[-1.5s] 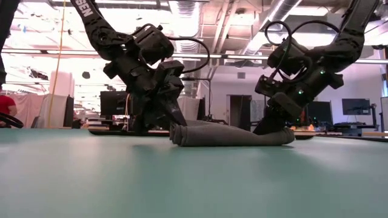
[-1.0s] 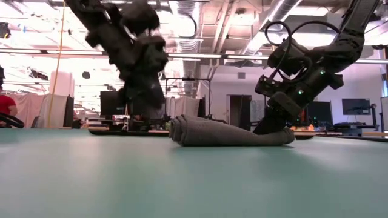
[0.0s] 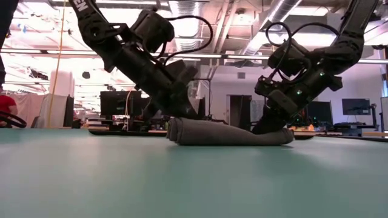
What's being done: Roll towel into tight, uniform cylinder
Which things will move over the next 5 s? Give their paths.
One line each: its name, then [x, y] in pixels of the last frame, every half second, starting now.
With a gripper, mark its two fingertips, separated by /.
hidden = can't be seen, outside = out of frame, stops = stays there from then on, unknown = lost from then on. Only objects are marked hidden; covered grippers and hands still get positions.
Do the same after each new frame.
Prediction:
grey rolled towel: [229, 133] [231, 134] [232, 136] [237, 135] [240, 134] [239, 134] [238, 133] [237, 133] [241, 133] [254, 130] [262, 131]
left gripper: [198, 119]/[193, 121] [197, 124]/[192, 125] [196, 128]/[191, 130] [197, 129]/[189, 130] [198, 129]/[188, 130] [197, 128]/[188, 129] [197, 127]/[189, 129] [198, 132]/[190, 132] [202, 141]/[192, 137] [202, 123]/[184, 127] [195, 118]/[173, 124]
right gripper: [255, 134]/[252, 131] [256, 134]/[253, 131] [258, 133]/[254, 130] [270, 129]/[263, 124] [279, 127]/[270, 120] [276, 131]/[270, 124] [273, 136]/[269, 129] [270, 139]/[269, 133] [274, 137]/[272, 132] [307, 133]/[297, 130] [332, 133]/[317, 129]

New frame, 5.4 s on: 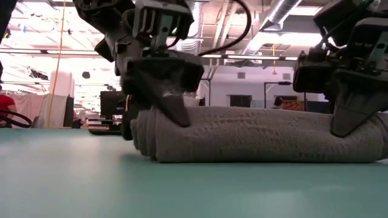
grey rolled towel: [263, 134] [266, 131] [266, 131] [266, 131] [264, 137] [270, 139] [273, 137] [277, 138] [280, 139] [287, 138] [291, 138]
left gripper: [187, 125]/[166, 129] [114, 113]/[109, 117] [177, 109]/[167, 113] [240, 104]/[225, 109] [246, 126]/[237, 127] [241, 126]/[235, 128] [244, 126]/[237, 128] [241, 123]/[231, 126] [239, 120]/[225, 123] [225, 92]/[217, 101] [217, 124]/[217, 117]
right gripper: [337, 135]/[324, 130] [338, 135]/[324, 130] [334, 136]/[322, 130] [330, 136]/[320, 130] [327, 127]/[321, 126] [347, 121]/[335, 119] [361, 81]/[324, 92] [355, 108]/[330, 108] [349, 134]/[335, 125] [358, 137]/[345, 127] [355, 135]/[344, 126]

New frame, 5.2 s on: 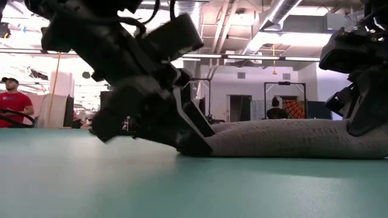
grey rolled towel: [291, 139] [313, 131] [335, 123] [343, 133] [327, 140] [327, 136] [327, 136] [327, 137] [325, 140] [317, 138] [304, 137]
left gripper: [211, 153]/[214, 134] [224, 121]/[214, 121] [238, 90]/[215, 108] [241, 102]/[209, 118] [235, 121]/[210, 128] [230, 59]/[199, 70] [269, 67]/[224, 87] [299, 87]/[248, 107] [291, 130]/[263, 129] [279, 131]/[261, 130] [266, 129]/[248, 129]
right gripper: [352, 134]/[343, 126] [366, 130]/[360, 126] [380, 126]/[378, 126] [387, 133]/[387, 130] [387, 138]/[387, 130] [387, 138]/[387, 130] [387, 138]/[387, 130] [387, 137]/[387, 130] [387, 128]/[387, 125] [366, 107]/[368, 97] [337, 111]/[336, 92]

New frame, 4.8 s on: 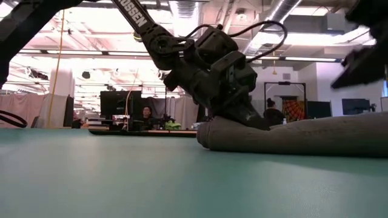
grey rolled towel: [309, 136] [298, 137] [297, 137] [296, 137] [286, 136] [281, 136] [278, 136] [258, 135] [212, 134] [110, 133] [24, 131]
left gripper: [269, 130]/[252, 130] [260, 128]/[241, 127] [247, 121]/[224, 125] [242, 101]/[208, 114] [261, 89]/[241, 101] [271, 112]/[263, 117] [272, 127]/[263, 129] [257, 130]/[248, 130] [216, 129]/[209, 130] [117, 125]/[115, 127] [29, 123]/[32, 124]
right gripper: [332, 87]/[343, 64] [341, 137]/[330, 123] [341, 146]/[333, 130] [346, 145]/[331, 129] [333, 143]/[318, 129] [327, 141]/[312, 129] [324, 140]/[309, 129] [320, 112]/[313, 105] [313, 77]/[320, 72] [305, 77]/[318, 61] [287, 82]/[298, 65]

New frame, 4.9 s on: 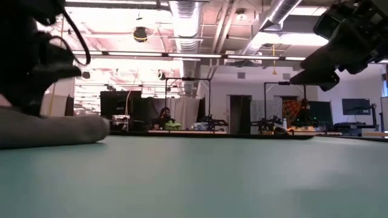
grey rolled towel: [24, 131] [23, 132] [8, 134] [12, 133] [13, 133] [13, 133] [10, 132] stops
left gripper: [30, 122]/[33, 124] [25, 125]/[29, 126] [0, 125]/[1, 124] [9, 121]/[18, 119] [38, 110]/[52, 105] [91, 105]/[93, 102] [116, 78]/[116, 77] [142, 51]/[139, 52] [129, 52]/[126, 53] [117, 56]/[115, 57] [115, 70]/[112, 71]
right gripper: [290, 81]/[301, 65] [278, 84]/[287, 68] [266, 94]/[278, 78] [266, 91]/[280, 73] [260, 88]/[273, 70] [248, 78]/[257, 62] [242, 64]/[250, 50] [235, 51]/[243, 38] [265, 50]/[267, 46] [292, 69]/[294, 67] [299, 66]/[301, 64]

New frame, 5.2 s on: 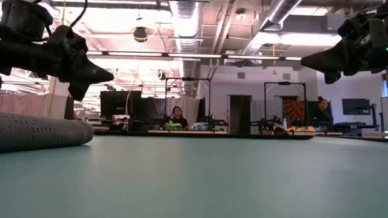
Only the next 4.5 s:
left gripper: [114, 77]/[112, 78] [104, 62]/[102, 63] [106, 67]/[104, 69] [107, 73]/[105, 74] stops

